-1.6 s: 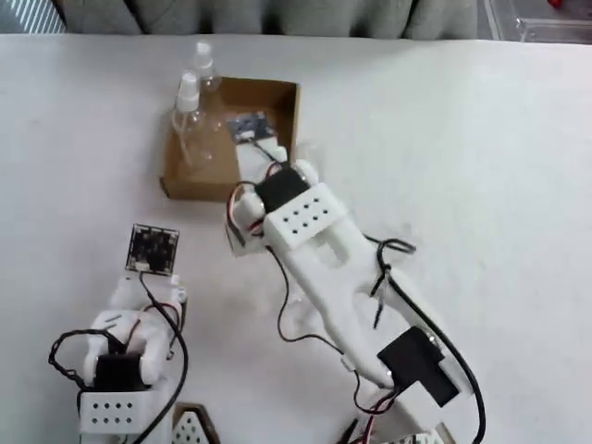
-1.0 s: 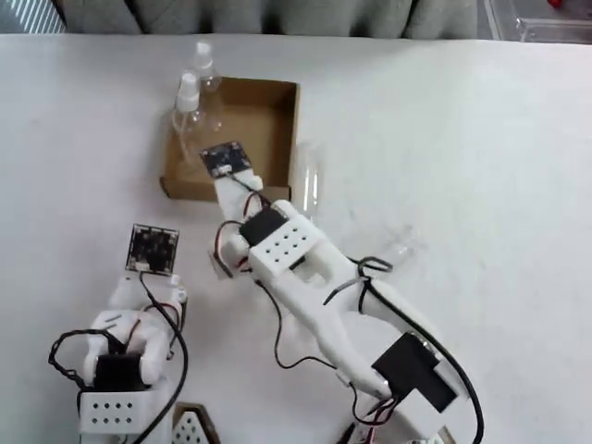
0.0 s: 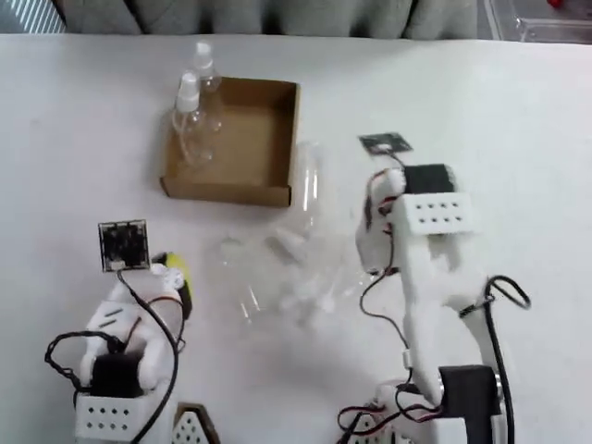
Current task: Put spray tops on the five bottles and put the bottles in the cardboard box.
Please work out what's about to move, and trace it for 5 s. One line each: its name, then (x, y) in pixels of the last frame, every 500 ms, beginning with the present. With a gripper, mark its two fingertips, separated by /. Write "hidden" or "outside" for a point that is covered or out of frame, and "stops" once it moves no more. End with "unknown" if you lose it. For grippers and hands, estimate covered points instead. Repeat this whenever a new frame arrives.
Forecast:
clear plastic bottle: (237, 280) (237, 280) (237, 280) (237, 280) (237, 280) (237, 280) (239, 280) (240, 279) (234, 282) (200, 269) (168, 256)
left gripper: (161, 254)/(172, 253) (176, 246)/(200, 248) (191, 237)/(228, 243) (204, 240)/(252, 249) (211, 254)/(264, 262) (213, 258)/(270, 260) (213, 256)/(272, 257) (215, 255)/(273, 253) (212, 259)/(263, 258) (174, 250)/(224, 243) (139, 241)/(187, 227)
right gripper: (392, 259)/(405, 258) (398, 269)/(411, 268) (405, 278)/(417, 279) (407, 283)/(420, 284) (407, 284)/(420, 285) (407, 284)/(420, 285) (407, 284)/(420, 285) (407, 284)/(420, 285) (407, 284)/(420, 285) (409, 283)/(422, 284) (375, 292)/(383, 287)

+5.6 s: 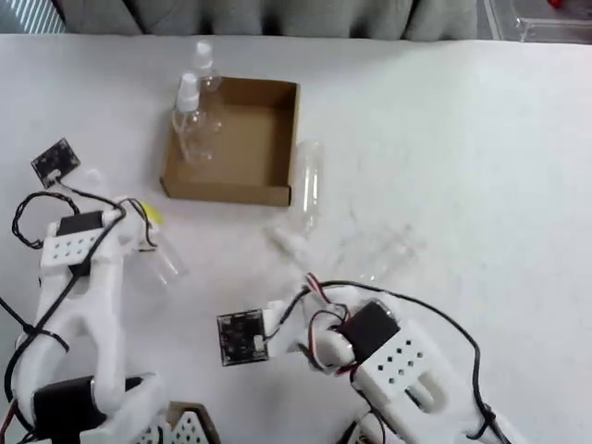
clear plastic bottle: (145, 250) (144, 248) (142, 247) (141, 245) (142, 247) (179, 228) (229, 222) (249, 231) (253, 232) stops
white spray top: hidden hidden hidden hidden hidden hidden (445, 202) (406, 175) (334, 166) (299, 125) (282, 122)
clear plastic bottle: (382, 259) hidden hidden hidden (373, 267) (383, 275) (385, 277) (385, 277) hidden hidden hidden
left gripper: (115, 240)/(161, 219) (113, 238)/(160, 218) (112, 237)/(158, 216) (111, 236)/(157, 215) (113, 237)/(160, 216) (154, 207)/(205, 198) (206, 191)/(263, 200) (228, 199)/(284, 219) (234, 199)/(288, 219) stops
right gripper: (305, 313)/(304, 295) (308, 298)/(309, 281) (311, 284)/(314, 267) (314, 269)/(318, 253) (396, 202)/(413, 198) (422, 216)/(444, 218) (431, 185)/(458, 193) (392, 160)/(423, 157) (321, 161)/(356, 143) (288, 117)/(323, 101) (269, 113)/(304, 99)

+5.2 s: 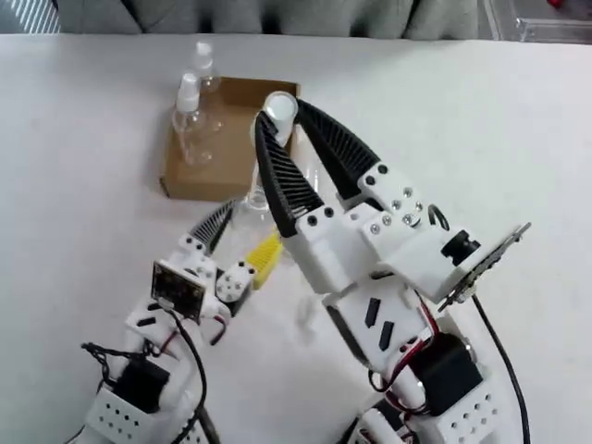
clear plastic bottle: (253, 231) (253, 231) (253, 231) (253, 231) (253, 231) (253, 231) (253, 231) (246, 223) (228, 201) (209, 179) (212, 197)
white spray top: (275, 121) (274, 126) (263, 162) (266, 178) (267, 180) (264, 181) (259, 183) (248, 172) (219, 143) (191, 114) (189, 140)
left gripper: (235, 199)/(290, 218) (235, 199)/(290, 218) (235, 199)/(290, 218) (235, 199)/(290, 218) (235, 199)/(289, 218) (235, 199)/(289, 218) (235, 199)/(289, 218) (226, 191)/(280, 207) (205, 173)/(257, 179) (183, 154)/(234, 152) (183, 172)/(241, 170)
right gripper: (262, 111)/(296, 98) (260, 114)/(293, 103) (248, 148)/(275, 140) (256, 167)/(296, 147) (283, 152)/(307, 141) (293, 140)/(302, 137) (294, 149)/(303, 147) (299, 179)/(309, 178) (258, 223)/(266, 219) (217, 267)/(224, 261) (220, 268)/(227, 260)

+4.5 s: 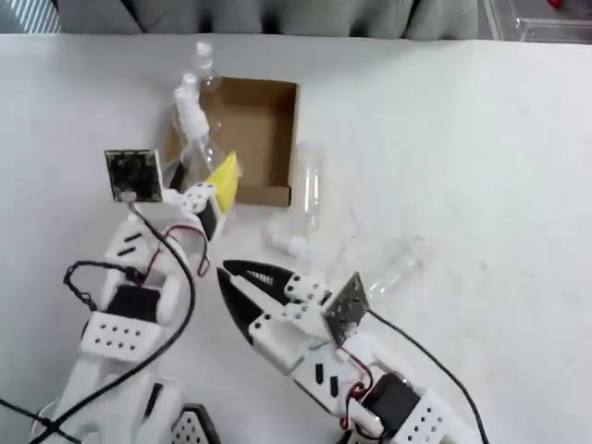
clear plastic bottle: (209, 179) (212, 197) (214, 215) (195, 192) (175, 159) (177, 151) (179, 144) (183, 142) (187, 144) (185, 149) (184, 154)
white spray top: (191, 114) (189, 140) (187, 165) (161, 145) (141, 111) (150, 101) (158, 92) (164, 90) (167, 97) (167, 102) (167, 109)
left gripper: (183, 154)/(234, 152) (183, 172)/(241, 170) (183, 189)/(248, 188) (161, 167)/(223, 162) (143, 134)/(197, 126) (150, 125)/(200, 120) (157, 117)/(204, 114) (162, 116)/(208, 112) (166, 122)/(210, 117) (163, 128)/(207, 122) (162, 136)/(206, 128)
right gripper: (217, 267)/(224, 261) (220, 268)/(227, 260) (224, 268)/(231, 259) (228, 271)/(235, 263) (233, 271)/(240, 265) (238, 266)/(245, 261) (242, 262)/(250, 257) stops

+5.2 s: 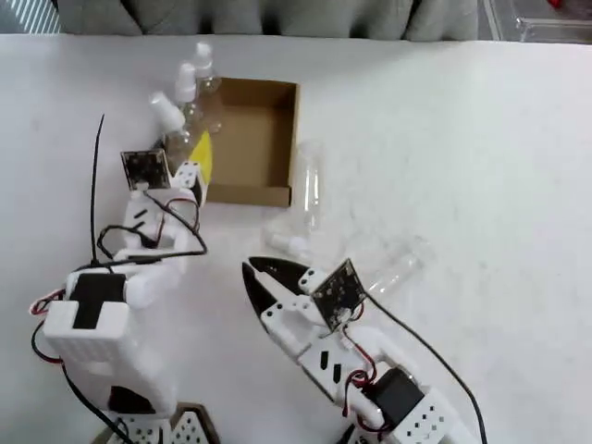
white spray top: (167, 112) (168, 113) (172, 114) (173, 122) (167, 127) (173, 125) (182, 127) stops
left gripper: (163, 138)/(206, 130) (163, 139)/(207, 132) (165, 141)/(213, 134) (167, 142)/(218, 136) (161, 142)/(214, 135) (164, 140)/(219, 136) (160, 134)/(219, 132) (154, 141)/(216, 138) (155, 163)/(222, 163) (165, 226)/(228, 225) (173, 264)/(236, 269)
right gripper: (242, 262)/(250, 257) (242, 262)/(250, 257) (245, 259)/(252, 255) (247, 258)/(253, 254) (247, 257)/(253, 253) (247, 257)/(253, 253) (247, 257)/(253, 253) (247, 257)/(253, 253) (254, 252)/(260, 249) (281, 237)/(288, 234) (303, 232)/(315, 227)

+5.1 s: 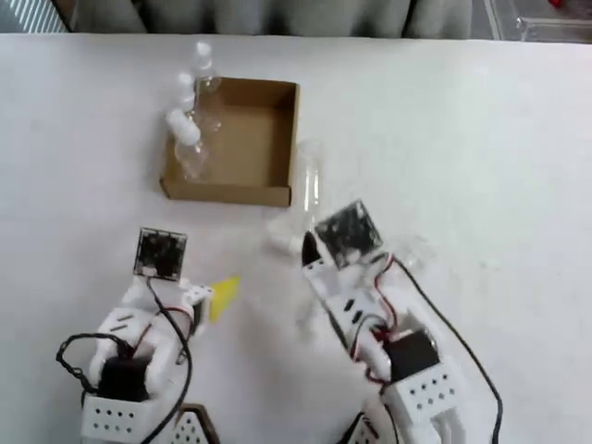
clear plastic bottle: (308, 187) hidden hidden hidden hidden (308, 187) (307, 187) (317, 186) (378, 182) (450, 214) (468, 273)
left gripper: (174, 270)/(238, 277) (173, 277)/(199, 277) stops
right gripper: (307, 231)/(320, 227) (300, 204)/(328, 195) (292, 202)/(328, 190) (292, 203)/(329, 191) (294, 206)/(331, 194) (297, 213)/(333, 202) (294, 212)/(329, 202) (302, 206)/(334, 198) (362, 202)/(396, 198) (431, 237)/(464, 240) (451, 298)/(482, 306)

